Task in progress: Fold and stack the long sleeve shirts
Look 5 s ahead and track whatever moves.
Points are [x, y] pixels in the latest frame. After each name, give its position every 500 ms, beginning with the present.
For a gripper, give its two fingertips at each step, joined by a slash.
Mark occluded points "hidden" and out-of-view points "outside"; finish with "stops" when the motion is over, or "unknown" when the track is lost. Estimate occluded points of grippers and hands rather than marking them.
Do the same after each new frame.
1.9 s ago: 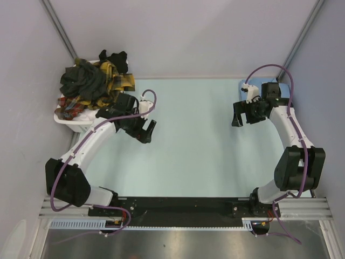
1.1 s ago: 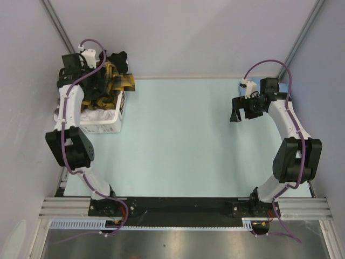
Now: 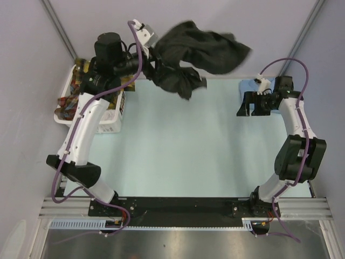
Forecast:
dark pinstriped long sleeve shirt: [194, 56] [201, 109] [206, 128] [203, 128] [198, 131] [197, 133] [197, 134] [198, 125] [194, 143] [201, 148] [202, 148]
robot's left gripper: [166, 57]/[175, 69] [157, 124]/[166, 133] [173, 145]/[174, 147] [147, 126]/[147, 126] [148, 130]/[148, 131] [144, 145]/[144, 155] [151, 138]/[155, 146] [151, 118]/[151, 118] [135, 157]/[137, 169] [153, 127]/[159, 136] [167, 111]/[174, 120]
robot's right gripper: [237, 115]/[251, 114] [238, 128]/[251, 125] [236, 121]/[249, 117] [262, 123]/[277, 122] [264, 155]/[272, 151] [231, 112]/[238, 103] [218, 116]/[223, 109] [226, 102]/[226, 102] [235, 152]/[237, 148] [231, 132]/[238, 125] [208, 130]/[211, 129]

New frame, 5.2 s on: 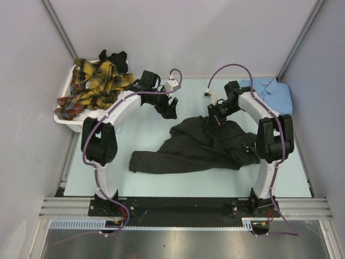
dark pinstriped long sleeve shirt: [202, 148] [197, 154] [198, 153] [199, 153] [202, 152] [202, 154] [202, 152] [200, 146] [199, 141] stops
robot's left gripper: [170, 109]/[177, 117] [159, 113]/[166, 120] [171, 145]/[178, 151] [184, 140]/[184, 140] [178, 153]/[178, 153] [176, 154]/[176, 154] [176, 148]/[176, 148] [159, 100]/[170, 113] [183, 81]/[195, 96] [182, 78]/[182, 78] [190, 73]/[190, 73]
robot's right gripper: [206, 130]/[206, 130] [196, 168]/[196, 168] [211, 181]/[211, 181] [214, 162]/[216, 152] [206, 123]/[212, 124] [190, 141]/[194, 144] [186, 137]/[186, 137] [216, 90]/[216, 90] [186, 82]/[186, 82] [195, 86]/[208, 78] [221, 124]/[227, 119]

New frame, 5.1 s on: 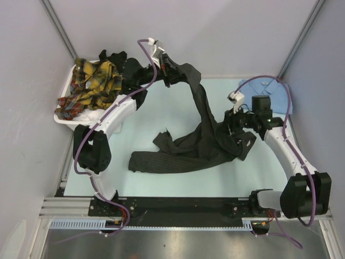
dark pinstriped long sleeve shirt: [197, 140] [197, 140] [197, 140] [198, 139] [202, 139] [208, 143] [213, 144] [213, 145] [211, 139] [211, 135] [209, 133]
robot's left gripper: [192, 73]/[192, 73] [193, 72]/[193, 72] [195, 73]/[195, 73] [195, 73]/[195, 73] [193, 78]/[193, 78] [199, 114]/[198, 131] [165, 131]/[169, 147] [174, 130]/[174, 130] [150, 119]/[155, 131] [155, 153]/[155, 153] [148, 137]/[149, 143]
robot's right gripper: [217, 129]/[221, 125] [210, 127]/[216, 123] [210, 125]/[218, 121] [210, 121]/[214, 119] [233, 108]/[233, 108] [249, 109]/[249, 109] [248, 117]/[248, 117] [248, 120]/[248, 120] [249, 116]/[249, 116] [249, 111]/[249, 111] [258, 108]/[258, 108]

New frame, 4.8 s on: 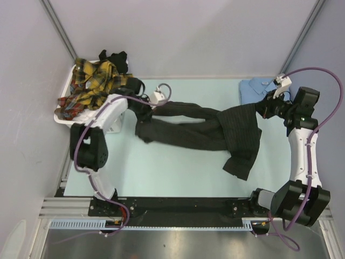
dark pinstriped long sleeve shirt: [211, 132] [205, 134] [204, 134] [206, 134] [209, 131] [209, 130] [205, 128] [201, 99] [211, 75] [222, 115] [198, 151]
robot's left gripper: [152, 122]/[152, 122] [140, 146]/[144, 163] [157, 136]/[160, 145] [182, 132]/[186, 143] [189, 125]/[192, 132] [162, 125]/[164, 128] [154, 120]/[154, 120] [145, 76]/[145, 76] [135, 60]/[135, 60] [91, 49]/[91, 49] [143, 97]/[143, 97]
robot's right gripper: [252, 105]/[252, 105] [255, 122]/[255, 122] [252, 128]/[252, 128] [253, 110]/[253, 110] [255, 100]/[255, 100] [255, 98]/[255, 98] [255, 96]/[255, 96] [255, 64]/[255, 64] [300, 31]/[300, 31] outside [257, 76]/[257, 76]

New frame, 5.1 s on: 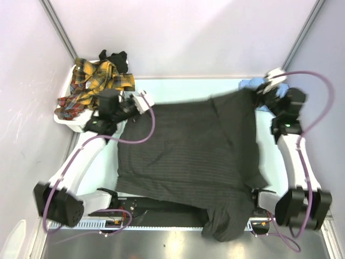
dark pinstriped long sleeve shirt: [193, 156] [189, 154] [190, 145] [190, 145] [190, 145] [190, 145] [190, 145] [191, 145] [196, 143] [199, 142] [199, 142]
robot's left gripper: [145, 105]/[145, 105] [152, 106]/[152, 106] [148, 104]/[151, 107] [145, 102]/[148, 106] [143, 98]/[143, 99] [139, 96]/[142, 103] [135, 95]/[141, 104] [136, 116]/[142, 125] [129, 127]/[134, 132] [132, 131]/[135, 132] [134, 129]/[138, 132]
robot's right gripper: [248, 89]/[248, 89] [232, 92]/[232, 92] [228, 87]/[232, 85] [238, 100]/[250, 93] [249, 125]/[258, 124] [251, 130]/[258, 132] [244, 127]/[251, 128] [248, 133]/[252, 136] [260, 128]/[260, 128] [259, 124]/[263, 124] [254, 123]/[257, 123]

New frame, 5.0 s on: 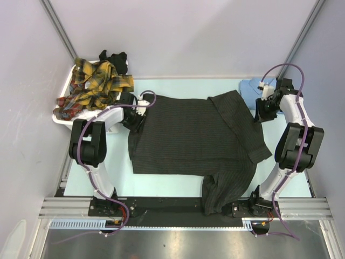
robot's left gripper: [134, 129]/[139, 132] [135, 130]/[138, 132] [130, 128]/[130, 128] [131, 116]/[140, 123] [143, 90]/[151, 100] [144, 86]/[153, 97] [149, 85]/[154, 96] [151, 94]/[153, 101] [152, 98]/[152, 98] [149, 97]/[149, 97] [146, 112]/[146, 112]
robot's right gripper: [254, 122]/[258, 122] [246, 131]/[249, 131] [246, 135]/[248, 135] [247, 121]/[253, 121] [261, 136]/[269, 138] [262, 150]/[268, 152] [266, 138]/[266, 138] [261, 116]/[261, 116] [261, 85]/[261, 85] [265, 89]/[265, 89] [258, 113]/[258, 113]

